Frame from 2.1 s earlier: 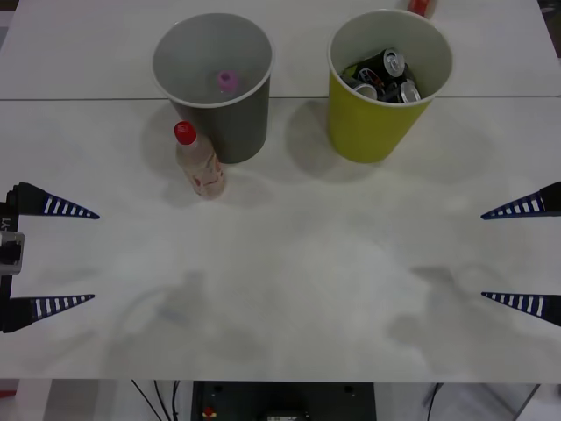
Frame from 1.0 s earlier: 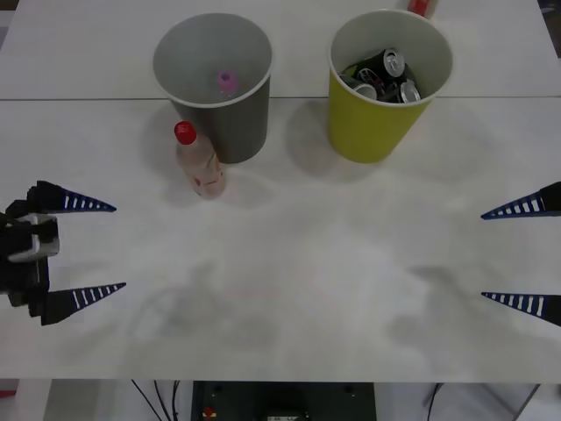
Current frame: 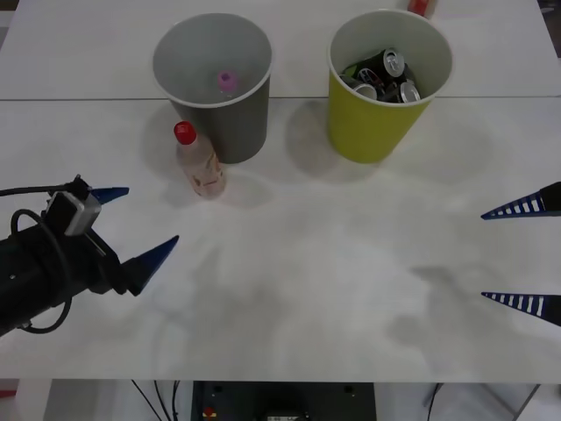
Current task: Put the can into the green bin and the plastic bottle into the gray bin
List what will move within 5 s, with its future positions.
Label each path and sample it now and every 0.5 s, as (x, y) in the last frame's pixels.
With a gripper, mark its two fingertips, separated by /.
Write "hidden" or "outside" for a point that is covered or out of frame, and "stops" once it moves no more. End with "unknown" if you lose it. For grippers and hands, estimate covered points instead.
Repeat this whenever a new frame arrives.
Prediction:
robot's left gripper: (173, 238)/(126, 194) (178, 221)/(127, 187) (188, 209)/(134, 183) (204, 199)/(150, 181) (214, 196)/(161, 181) (222, 190)/(171, 175) (223, 179)/(173, 164) (223, 167)/(175, 153) (225, 159)/(179, 146) (207, 154)/(196, 151) (204, 159)/(193, 156)

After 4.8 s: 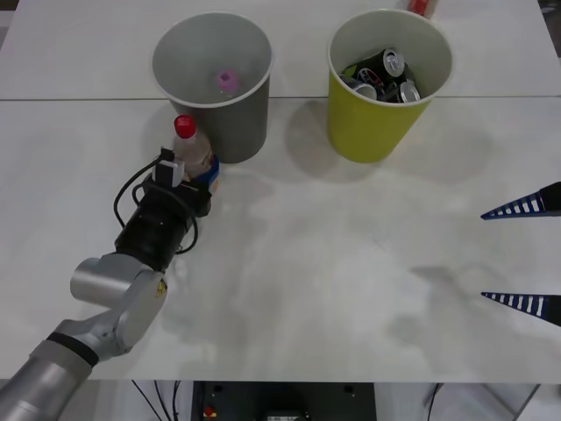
plastic bottle with red cap: (196, 158) (178, 168) (164, 171) (141, 157) (93, 128) (89, 47) (117, 3) (165, 1) (197, 2) (201, 32) (203, 88)
robot's left gripper: (207, 156)/(196, 153) (191, 166)/(179, 162) (174, 179)/(163, 172) (159, 172)/(147, 166) (112, 147)/(100, 139) (106, 63)/(96, 56) (137, 9)/(127, 2) outside outside (216, 2)/outside (202, 15)/outside

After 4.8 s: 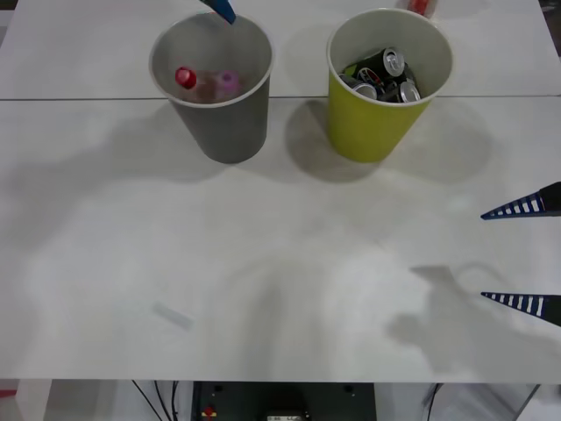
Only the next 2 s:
robot's left gripper: (223, 14)/outside (162, 33)/(123, 8) (97, 105)/(74, 58) (64, 198)/(56, 131) (56, 251)/(60, 178)

